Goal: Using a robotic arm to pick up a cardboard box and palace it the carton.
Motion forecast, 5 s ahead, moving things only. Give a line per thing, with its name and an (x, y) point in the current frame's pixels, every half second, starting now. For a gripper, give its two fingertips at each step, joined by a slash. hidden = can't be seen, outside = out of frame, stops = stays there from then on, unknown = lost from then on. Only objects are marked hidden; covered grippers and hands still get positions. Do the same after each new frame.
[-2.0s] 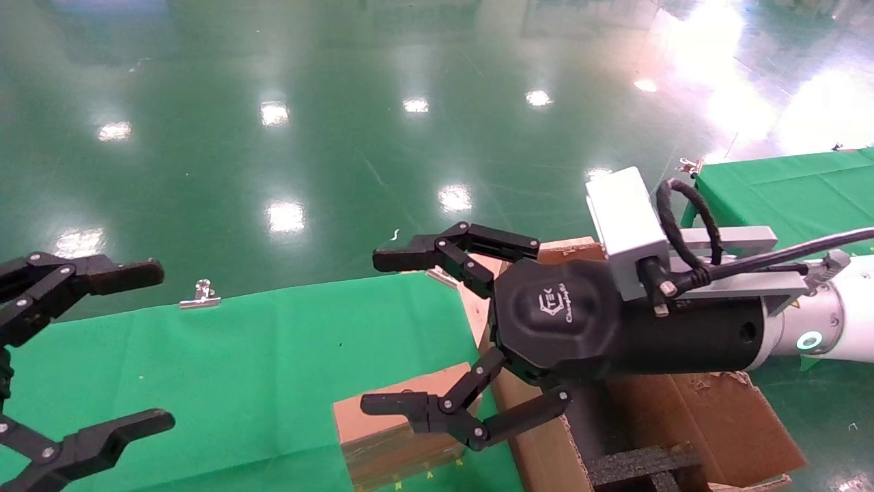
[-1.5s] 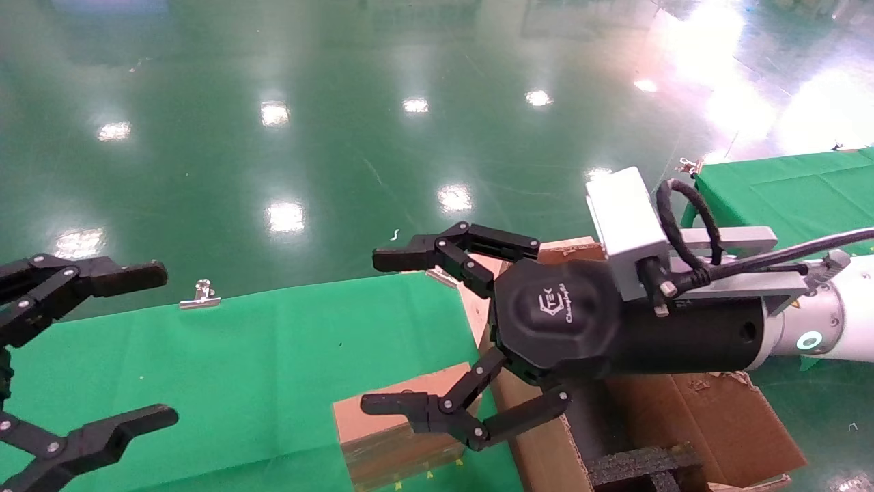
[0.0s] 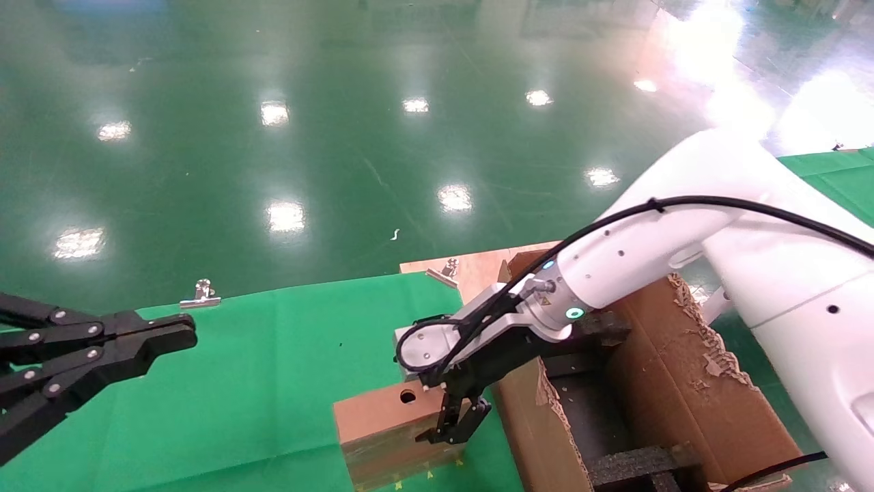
small cardboard box: (406, 426) (406, 426) (406, 425) (408, 420) (399, 299) (408, 232) (560, 223) (672, 282) (667, 277) (685, 288) (709, 308)
robot's left gripper: (88, 366)/(87, 355) (88, 368)/(87, 353) (82, 393)/(79, 333) (64, 428)/(60, 312) (49, 447)/(47, 304) stops
robot's right gripper: (419, 434)/(401, 372) (422, 439)/(403, 380) (414, 431)/(401, 386) (405, 410)/(399, 389) (393, 299)/(390, 283) (423, 219)/(421, 202) (570, 209)/(570, 193) (673, 254)/(675, 240) (674, 258)/(676, 245) (694, 272)/(701, 262) (706, 282)/(717, 278)

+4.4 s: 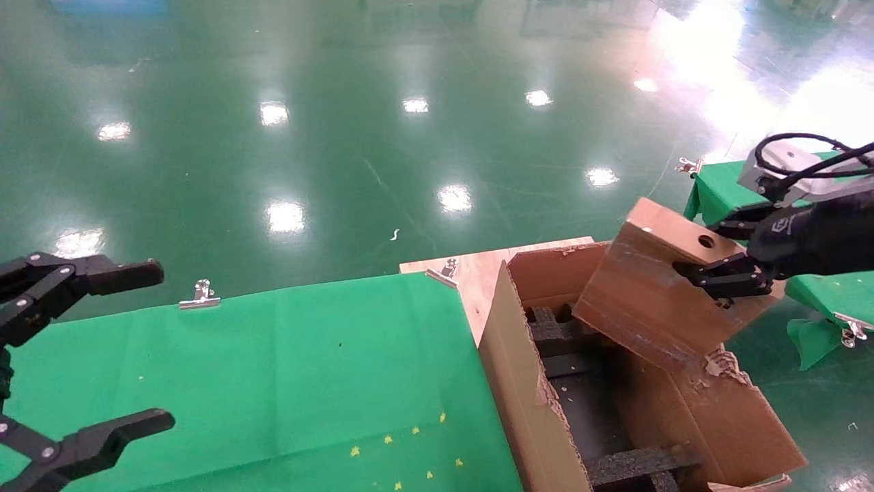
small cardboard box: (677, 284) (716, 305) (684, 321) (690, 335) (681, 355) (672, 368) (664, 376) (656, 383) (651, 391) (648, 394) (644, 391)
robot's right gripper: (687, 268)/(693, 257) (708, 281)/(719, 276) (688, 292)/(699, 288) (689, 309)/(700, 307) (683, 326)/(694, 323) (672, 343)/(682, 340) (661, 357)/(670, 354) (649, 368)/(657, 365) (642, 382)/(649, 379) (639, 383)/(646, 379) (632, 363)/(648, 356)

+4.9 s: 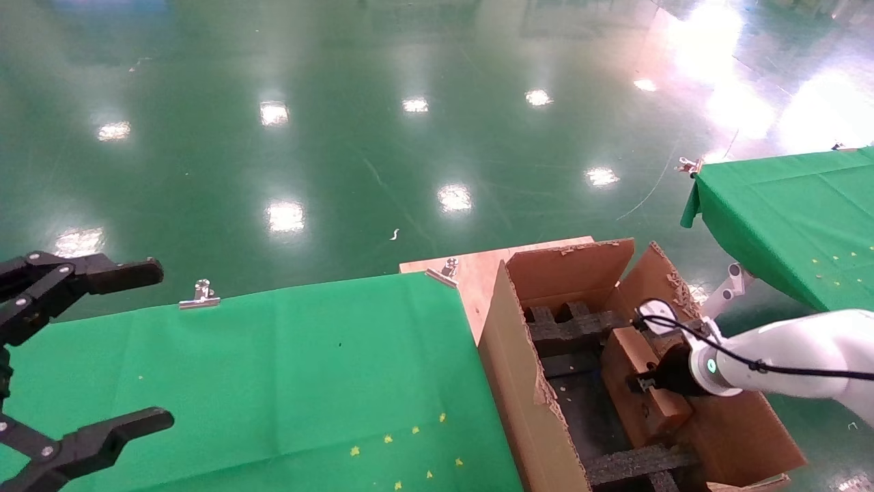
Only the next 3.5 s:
small cardboard box: (645, 390) (639, 398) (634, 406) stops
robot's right gripper: (634, 368)/(648, 361) (613, 315)/(641, 303) (541, 176)/(581, 147) (509, 126)/(554, 88) (478, 177)/(516, 138) (428, 241)/(459, 194) (386, 301)/(410, 236) (370, 362)/(382, 264)

